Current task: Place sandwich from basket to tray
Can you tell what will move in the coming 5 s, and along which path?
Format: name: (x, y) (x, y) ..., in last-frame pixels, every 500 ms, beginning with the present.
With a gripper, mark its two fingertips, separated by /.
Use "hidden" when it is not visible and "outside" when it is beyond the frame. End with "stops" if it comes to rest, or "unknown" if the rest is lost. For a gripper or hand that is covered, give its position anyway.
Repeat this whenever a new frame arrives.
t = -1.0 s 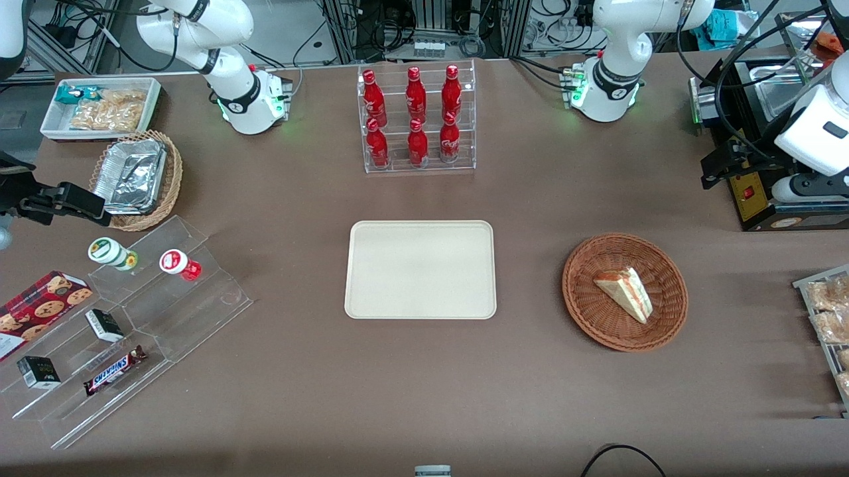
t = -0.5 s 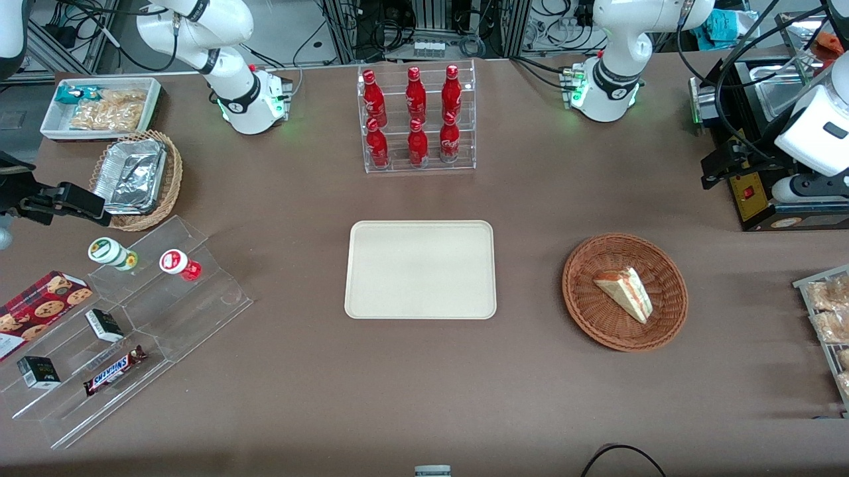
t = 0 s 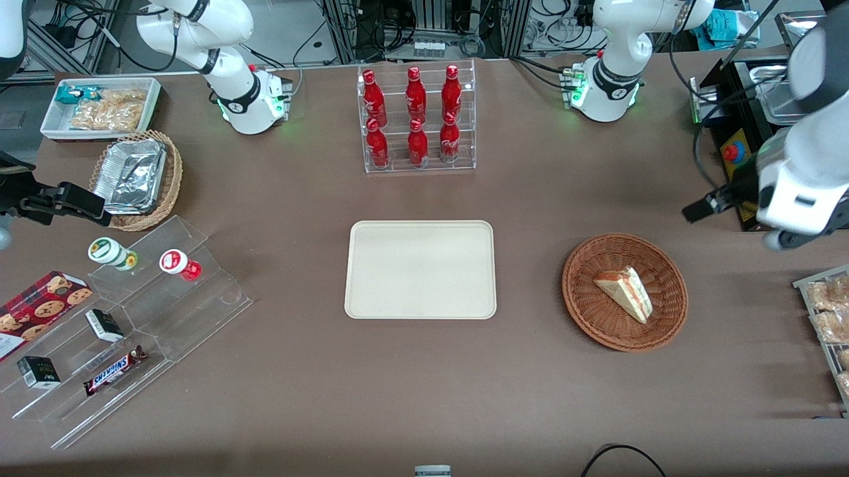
wedge sandwich: (626, 291) (626, 291) (626, 291) (626, 292) (625, 294) (569, 288) (474, 274) (444, 266) (432, 262) stops
gripper: (687, 217)/(730, 195) (642, 271)/(669, 242) (624, 288)/(647, 261) (616, 293)/(638, 267) (616, 292)/(625, 281) (564, 280)/(574, 273) (461, 262)/(475, 258) (429, 254)/(444, 252) (428, 253)/(443, 251) (429, 251)/(467, 246) (527, 255)/(571, 251)

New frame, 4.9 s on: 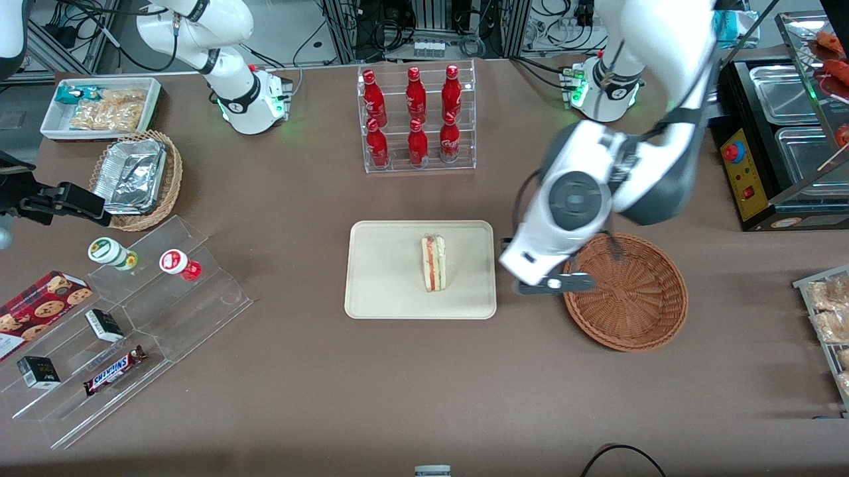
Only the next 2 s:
gripper: (517, 255)/(560, 251) (613, 231)/(660, 227) (674, 209)/(725, 205) (696, 195)/(749, 190) (702, 194)/(756, 189)

